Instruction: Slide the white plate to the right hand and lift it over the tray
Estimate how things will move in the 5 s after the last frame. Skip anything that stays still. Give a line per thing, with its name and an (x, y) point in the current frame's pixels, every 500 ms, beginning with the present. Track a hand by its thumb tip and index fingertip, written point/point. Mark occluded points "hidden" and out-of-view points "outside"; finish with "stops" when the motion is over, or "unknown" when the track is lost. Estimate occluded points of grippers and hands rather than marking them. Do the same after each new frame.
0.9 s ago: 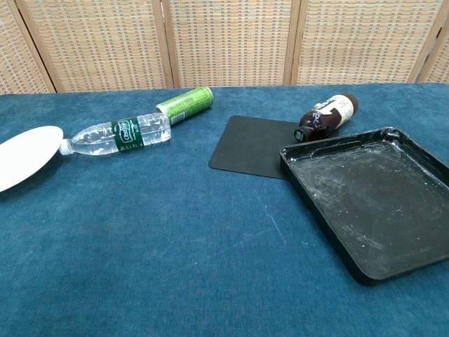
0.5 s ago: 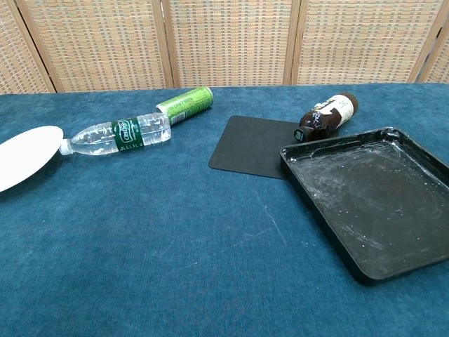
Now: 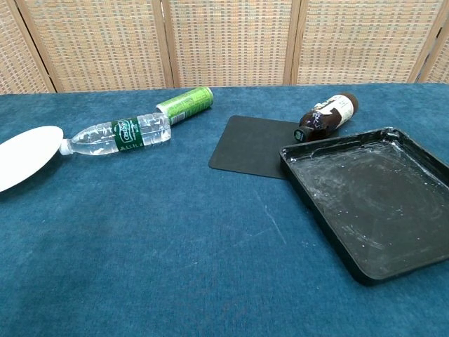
white plate: (15, 160) (15, 160) (15, 160) (16, 161) (10, 139) (36, 77) (123, 94) (197, 161) (195, 209) (192, 228) (192, 230)
left robot hand: outside (0, 195)/(5, 132) (15, 197)/(15, 136) (22, 194)/(24, 167) outside (3, 49)/(0, 27) (87, 87)/(90, 71) (173, 167)/(176, 147) (136, 215)/(180, 139) (39, 185)/(91, 94) outside

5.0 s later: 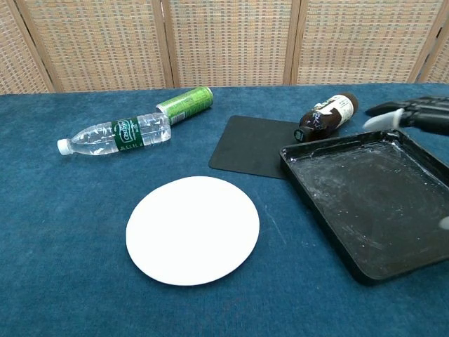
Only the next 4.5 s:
white plate: (192, 230) (192, 230) (192, 230) (190, 228) (180, 219) (176, 215) (178, 194) (275, 90) (377, 106) (388, 162)
right robot hand: (441, 224)/(366, 126) (316, 280)/(239, 216) (271, 278)/(199, 239) (254, 272)/(188, 236) (219, 245)/(172, 214) (211, 227)/(201, 221) (209, 187)/(203, 183) (309, 78)/(303, 71) (425, 94)/(418, 88) (448, 169)/(406, 119)

